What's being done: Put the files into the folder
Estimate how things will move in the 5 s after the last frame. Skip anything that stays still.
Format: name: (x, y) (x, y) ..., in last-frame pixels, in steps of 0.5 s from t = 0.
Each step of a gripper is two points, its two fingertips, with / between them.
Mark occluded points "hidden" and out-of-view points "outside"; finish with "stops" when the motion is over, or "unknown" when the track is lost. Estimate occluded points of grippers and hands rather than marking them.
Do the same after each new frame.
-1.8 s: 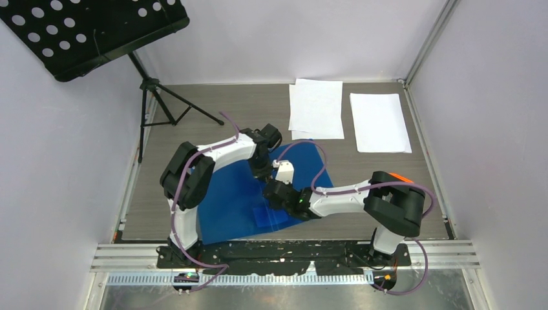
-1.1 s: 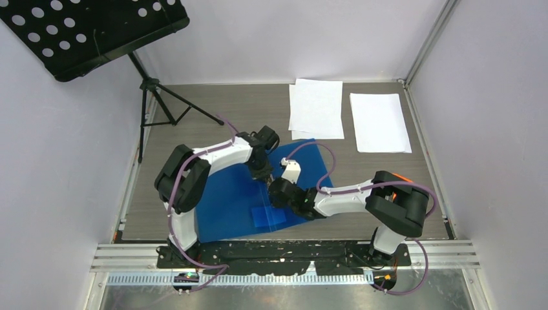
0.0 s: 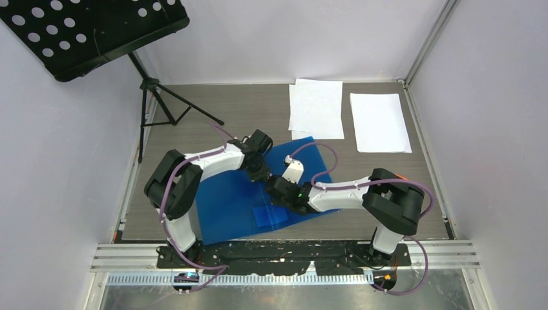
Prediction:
robot's right gripper: (276, 196)/(277, 197) (282, 191)/(283, 192) (311, 192)/(320, 194) (276, 194)/(286, 194) (275, 192)/(280, 192) (278, 192)/(280, 192) (279, 192)/(281, 192) (282, 190)/(284, 190) (289, 185)/(290, 186) (286, 181)/(291, 183) (286, 178)/(288, 179)

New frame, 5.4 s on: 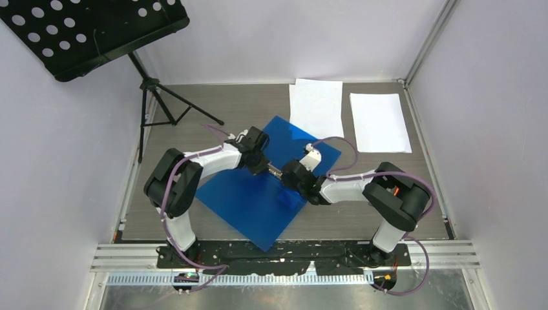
blue folder: (269, 181) (267, 178) (268, 176) (270, 180) (277, 193) (283, 203) (282, 204) (282, 204) (282, 203) (282, 202) (282, 197)
robot's left gripper: (267, 173)/(267, 173) (266, 170)/(266, 170) (265, 169)/(265, 169) (274, 175)/(274, 175) (280, 188)/(280, 188) (283, 194)/(283, 194) (283, 196)/(283, 196) (283, 196)/(283, 196) (283, 196)/(283, 196) (284, 195)/(284, 195) (283, 189)/(283, 189)
robot's right gripper: (284, 177)/(287, 178) (281, 177)/(284, 177) (280, 176)/(281, 176) (279, 187)/(279, 187) (278, 196)/(283, 196) (288, 203)/(292, 203) (301, 207)/(306, 206) (293, 208)/(297, 207) (295, 209)/(296, 209) (296, 210)/(298, 210) (293, 206)/(295, 206)

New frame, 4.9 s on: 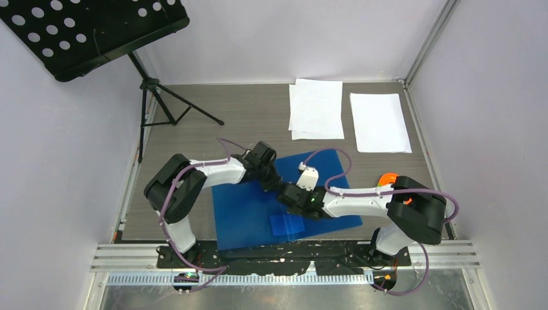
blue folder: (283, 199) (279, 190) stops
robot's right gripper: (294, 207)/(296, 207) (288, 202)/(289, 202) (287, 198)/(288, 198) (317, 190)/(317, 190) (289, 191)/(293, 191) (283, 200)/(286, 199) (285, 203)/(290, 203) (286, 201)/(288, 201) (286, 200)/(288, 201) (288, 201)/(289, 201) (293, 196)/(295, 196)

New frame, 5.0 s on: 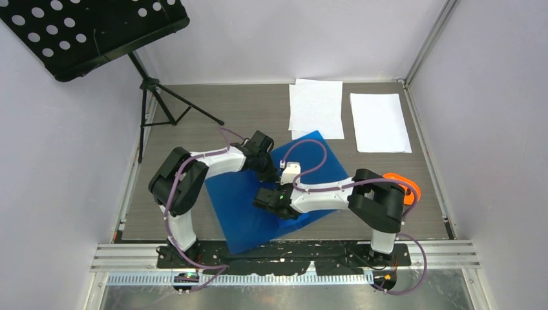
blue folder: (277, 190) (286, 184) (287, 183) (286, 184) (285, 185) (285, 185) (285, 185) (277, 188) (267, 188) stops
robot's left gripper: (278, 184)/(278, 184) (280, 179)/(280, 179) (280, 183)/(280, 183) (276, 180)/(276, 180) (249, 179)/(249, 179) (240, 178)/(240, 178) (266, 180)/(266, 180) (267, 171)/(267, 171) (264, 166)/(264, 166) (258, 136)/(262, 135) (285, 119)/(297, 111)
robot's right gripper: (293, 196)/(294, 196) (302, 186)/(304, 186) (310, 172)/(319, 175) (295, 184)/(306, 187) (272, 163)/(283, 164) (262, 167)/(273, 167) (279, 160)/(292, 160) (276, 179)/(289, 180) (266, 180)/(279, 181) (299, 137)/(317, 143) (328, 109)/(344, 119)

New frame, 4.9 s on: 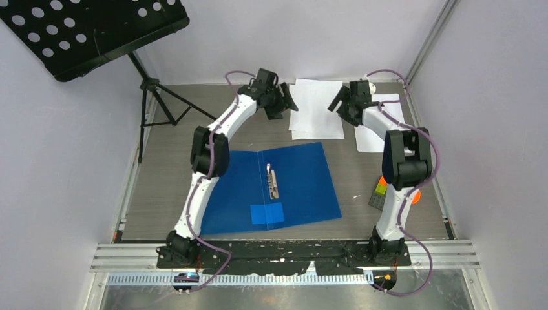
loose stack of white papers: (316, 110) (316, 110) (313, 111) (310, 112) (307, 113) (297, 110) (304, 129) (307, 141) (311, 173) (307, 188) (296, 180)
robot's left gripper: (284, 116)/(297, 108) (289, 119)/(299, 111) (294, 124)/(300, 119) (292, 125)/(298, 119) (291, 126)/(291, 126) (285, 113)/(285, 113) (289, 126)/(289, 126) (283, 152)/(286, 149) (256, 178)/(256, 178) (258, 184)/(258, 184) (259, 184)/(259, 184)
robot's right gripper: (329, 109)/(345, 119) (324, 114)/(339, 123) (325, 116)/(341, 125) (321, 116)/(337, 125) (312, 116)/(328, 125) (324, 120)/(338, 131) (311, 124)/(318, 138) (318, 137)/(318, 137) (330, 190)/(330, 190) (324, 185)/(325, 185) (310, 177)/(310, 177)

